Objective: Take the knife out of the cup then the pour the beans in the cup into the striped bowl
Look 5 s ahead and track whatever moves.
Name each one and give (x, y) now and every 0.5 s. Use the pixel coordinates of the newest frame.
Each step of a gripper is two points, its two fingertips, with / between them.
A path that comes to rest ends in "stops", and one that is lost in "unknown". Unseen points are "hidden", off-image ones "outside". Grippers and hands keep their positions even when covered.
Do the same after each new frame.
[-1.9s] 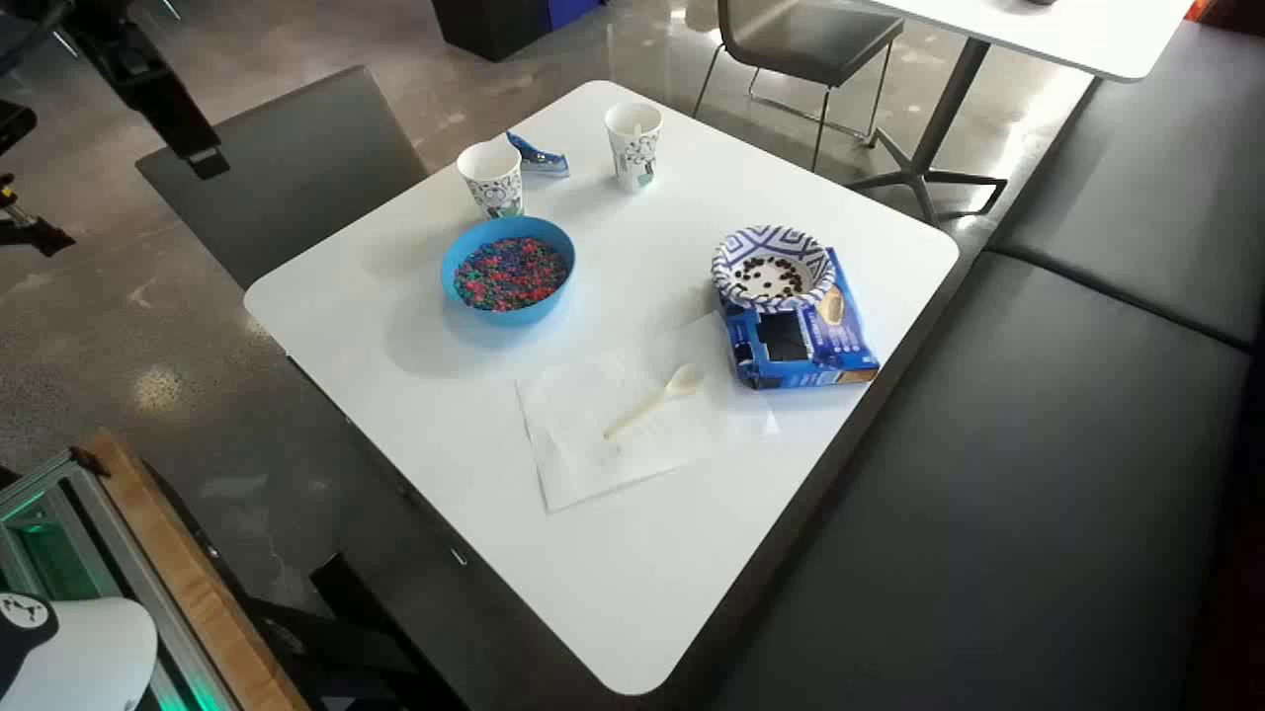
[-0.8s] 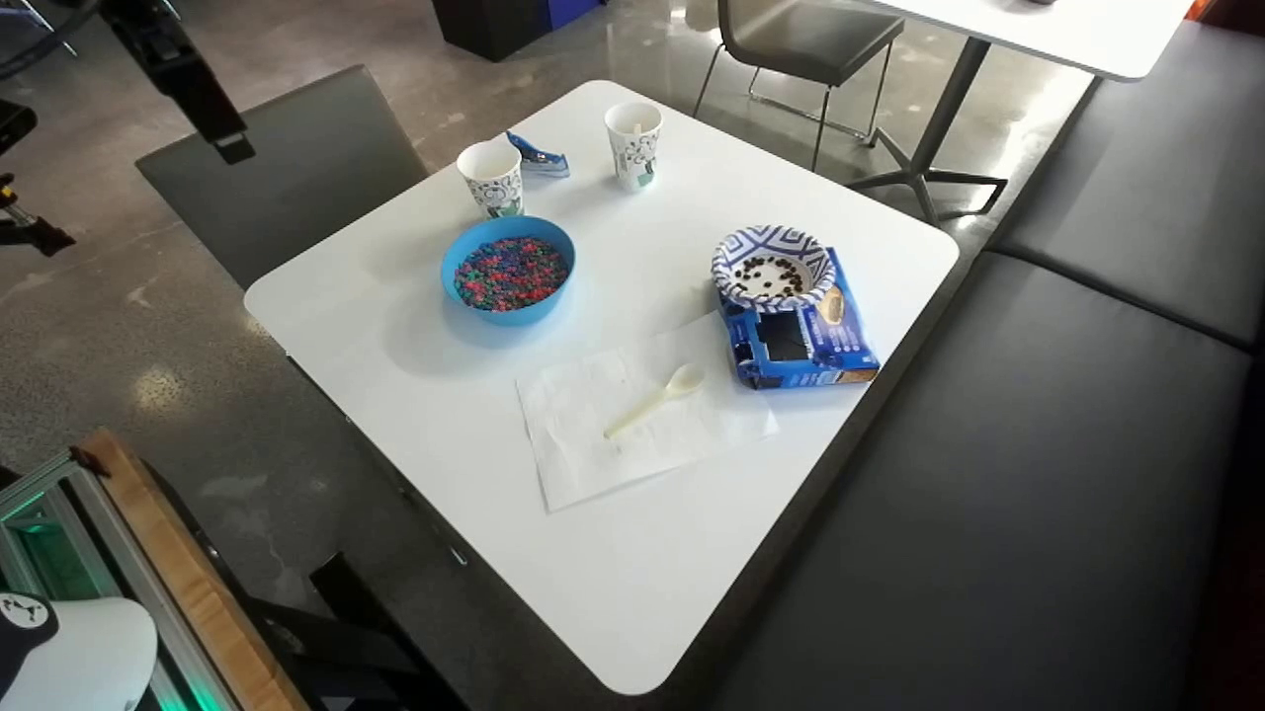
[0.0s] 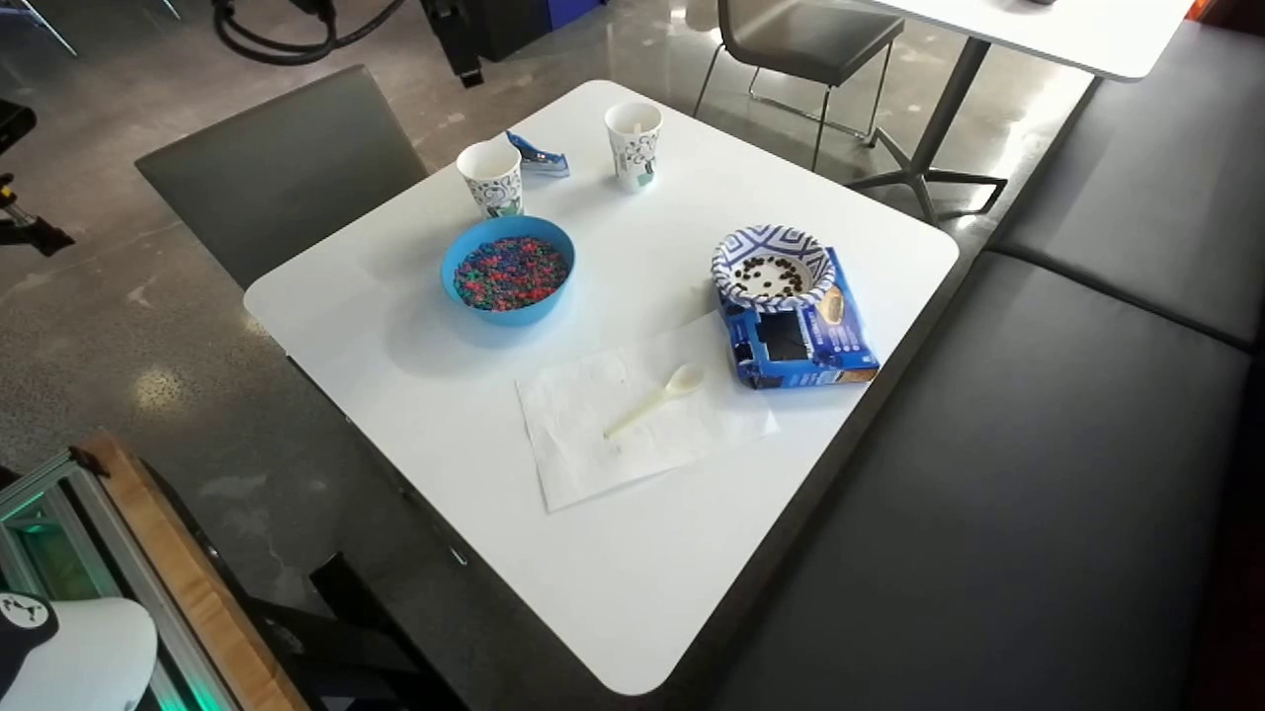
cream plastic knife: (635, 146) (635, 146) (635, 146) (635, 146) (635, 146) (635, 146) (635, 146) (633, 146) (634, 140) (637, 128) (639, 115)
gripper: (477, 83)/(452, 22) (575, 111)/(561, 52) (614, 143)/(598, 88) (631, 134)/(614, 81) (633, 131)/(616, 77) (643, 146)/(627, 96) (640, 147)/(634, 127) (637, 137)/(631, 120) (640, 133)/(635, 120) (638, 128)/(637, 125) (639, 104)/(638, 102)

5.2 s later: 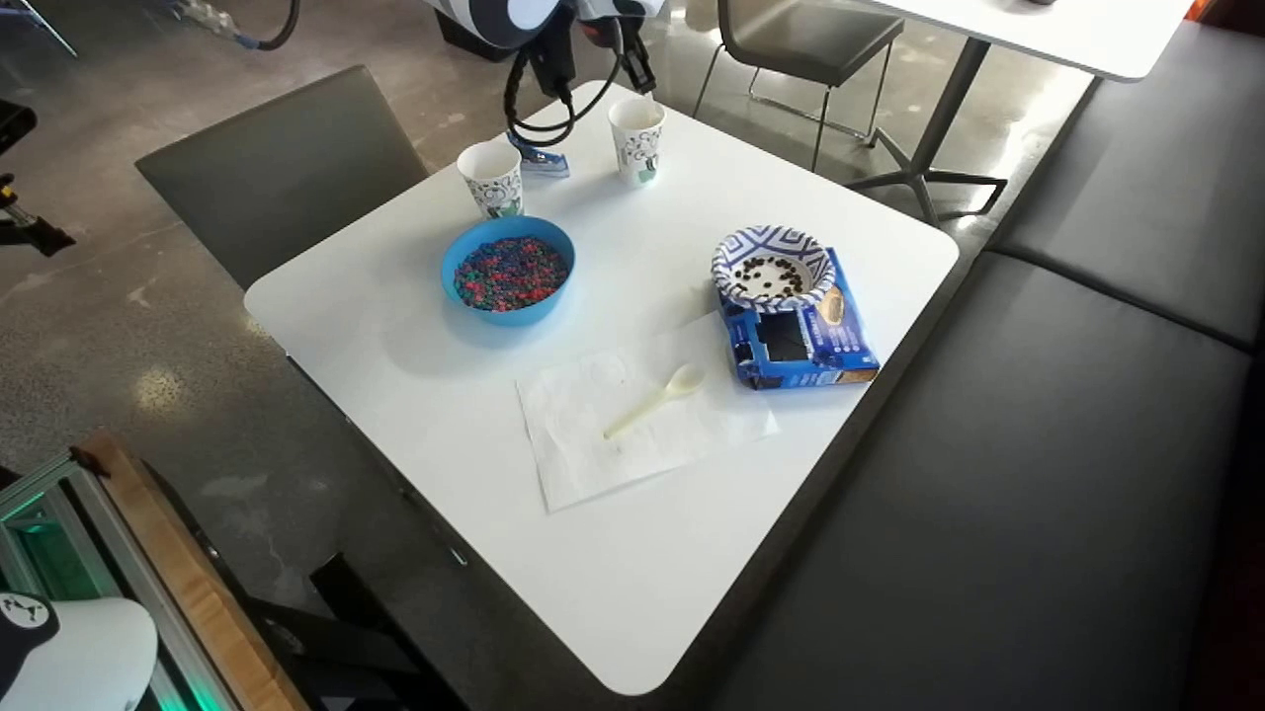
cream plastic knife: (640, 111) (628, 93) (616, 76) (622, 91) (655, 138) (700, 192) (695, 219) (688, 276) (673, 335) (638, 362) (632, 367)
gripper: (648, 88)/(648, 86) (639, 69)/(638, 67) (613, 57)/(612, 55) (612, 79)/(612, 75) (663, 151)/(663, 147) (729, 213)/(730, 209) (723, 215)/(724, 211) (715, 280)/(716, 276) (713, 344)/(713, 340) (673, 369)/(673, 366) (665, 370)/(665, 367)

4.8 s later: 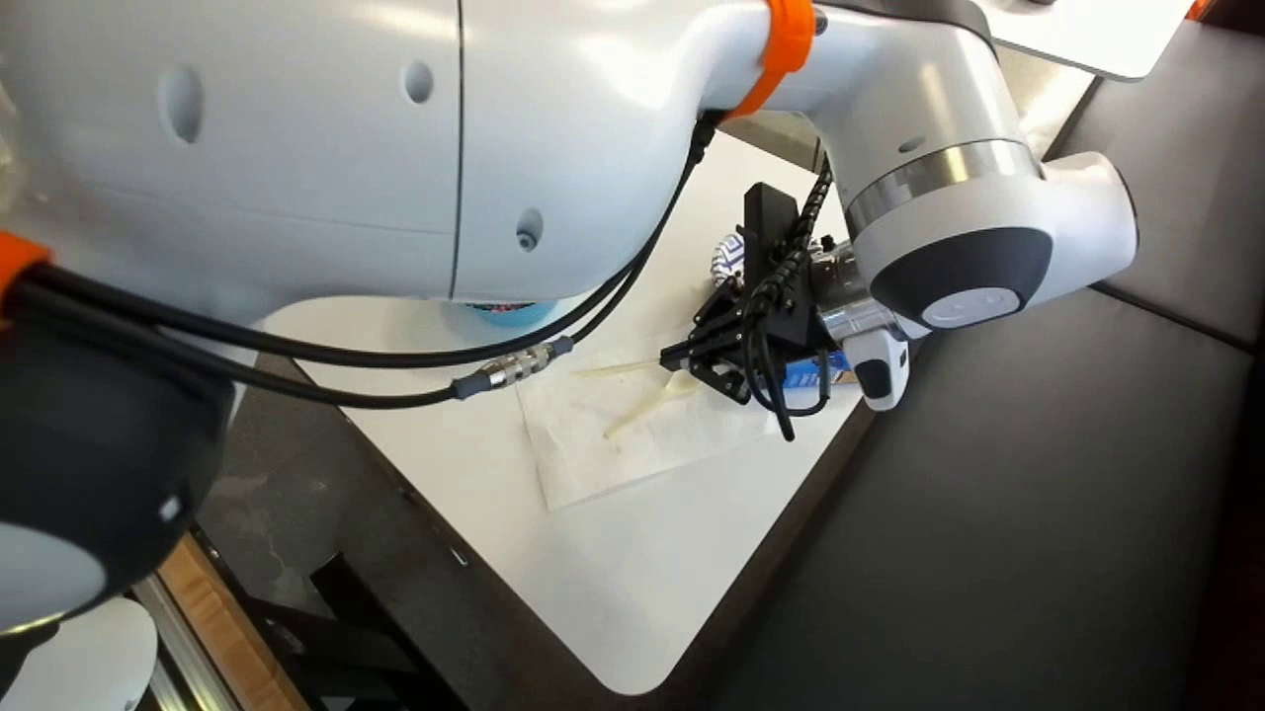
cream plastic knife: (630, 367) (634, 367) (640, 395) (642, 407) stops
gripper: (667, 370)/(667, 367) (669, 373)/(669, 369) (678, 386)/(678, 377) (700, 352)/(690, 295) (754, 246)/(703, 155) (756, 204)/(692, 112) (758, 206)/(682, 132) (732, 215)/(654, 166) (650, 208)/(576, 180) (556, 144)/(488, 146) (550, 142)/(482, 145)

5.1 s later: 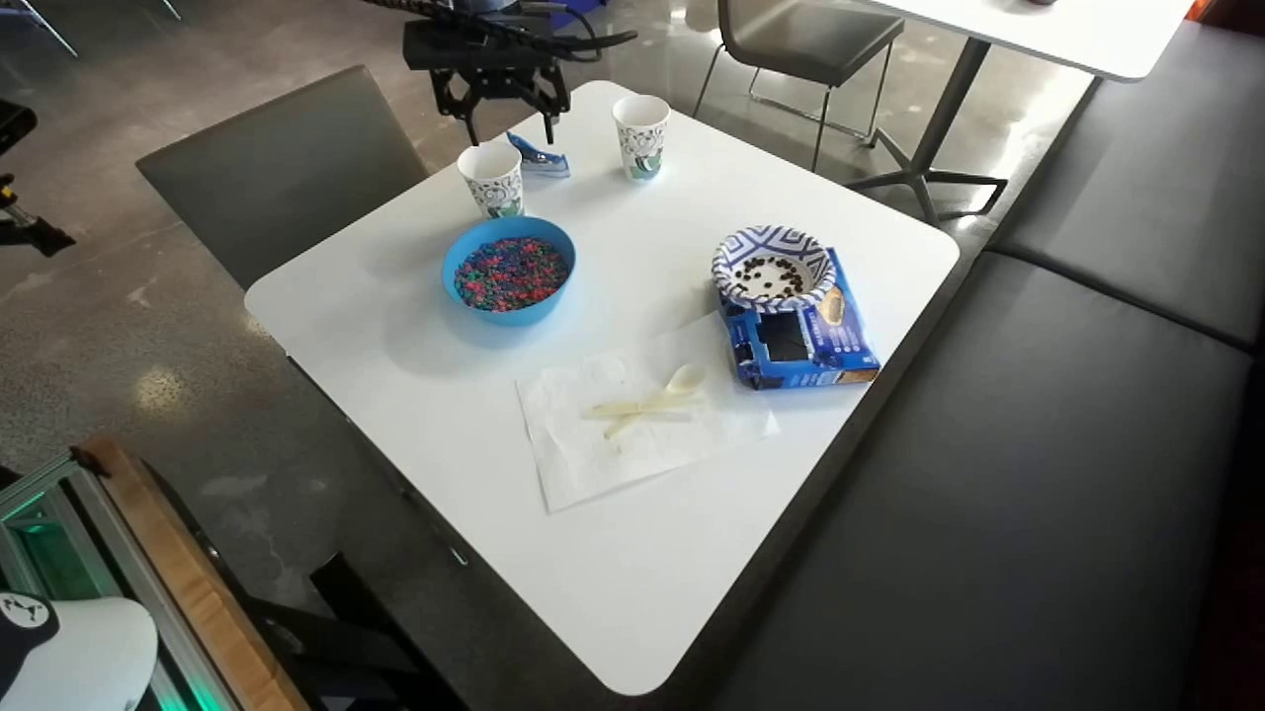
patterned white paper cup: (640, 136) (640, 136) (640, 136) (640, 136) (640, 136) (642, 131) (650, 102) (659, 78) (674, 88) (682, 111) (677, 149)
gripper: (549, 140)/(482, 144) (559, 101)/(494, 108) (593, 95)/(533, 107) (621, 101)/(565, 116) (631, 114)/(589, 128) (628, 126)/(617, 131) (626, 88)/(624, 89) (639, 52)/(636, 51) (663, 56)/(660, 54) (688, 85)/(685, 83) (689, 132)/(686, 129)

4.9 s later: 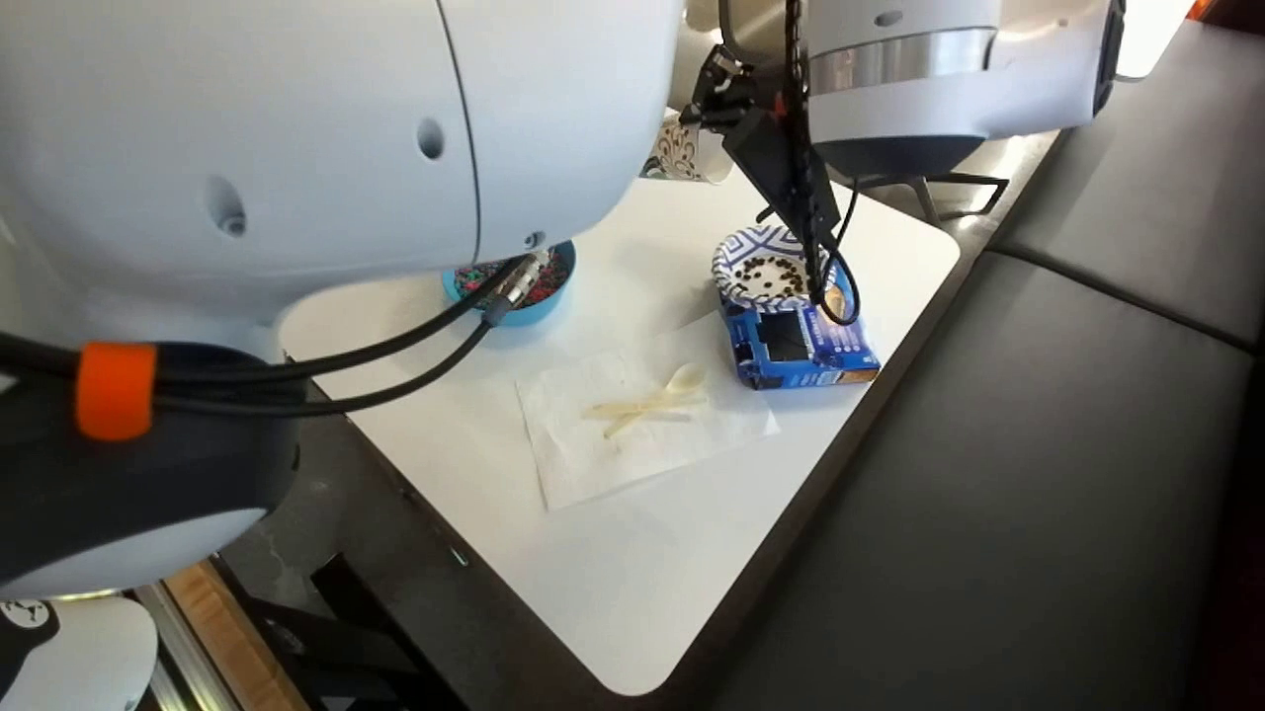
patterned white paper cup: (676, 148) (680, 154) (683, 159) hidden hidden hidden (715, 182) (722, 172) (727, 165) (732, 156) (740, 141)
gripper: (687, 128)/(685, 126) (700, 135)/(698, 133) (701, 138)/(699, 135) (712, 157)/(710, 154) (717, 169)/(716, 166) (726, 182)/(725, 179) (739, 181)/(738, 178) (748, 169)/(748, 165) (750, 168)/(751, 165) (755, 161)/(755, 158) (759, 154)/(759, 151)

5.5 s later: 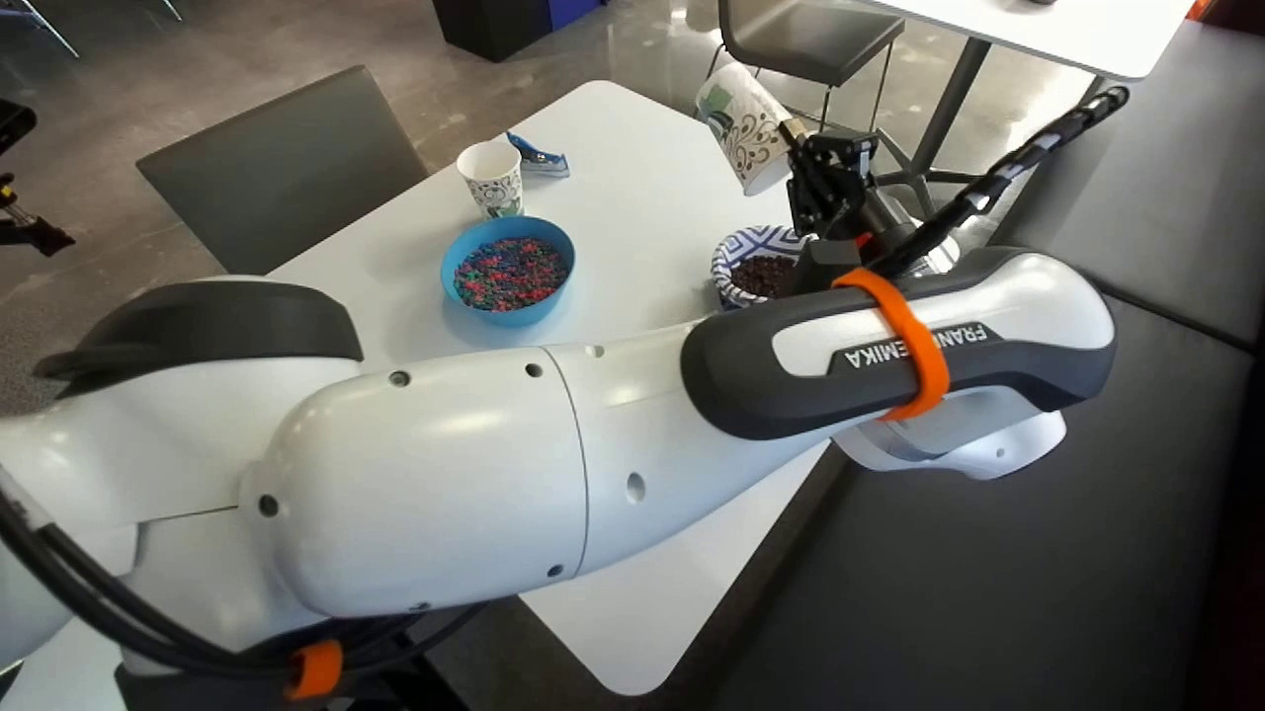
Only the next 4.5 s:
patterned white paper cup: (749, 126) (760, 123) (737, 98) (713, 86) (656, 52) (655, 61) (663, 77) (688, 88) (708, 116) (709, 134)
gripper: (779, 136)/(780, 133) (789, 132)/(790, 129) (763, 101)/(763, 97) (734, 64)/(732, 61) (663, 25)/(660, 22) (610, 37)/(607, 35) (641, 56)/(638, 55) (671, 70)/(668, 70) (690, 101)/(687, 102) (683, 129)/(681, 130)

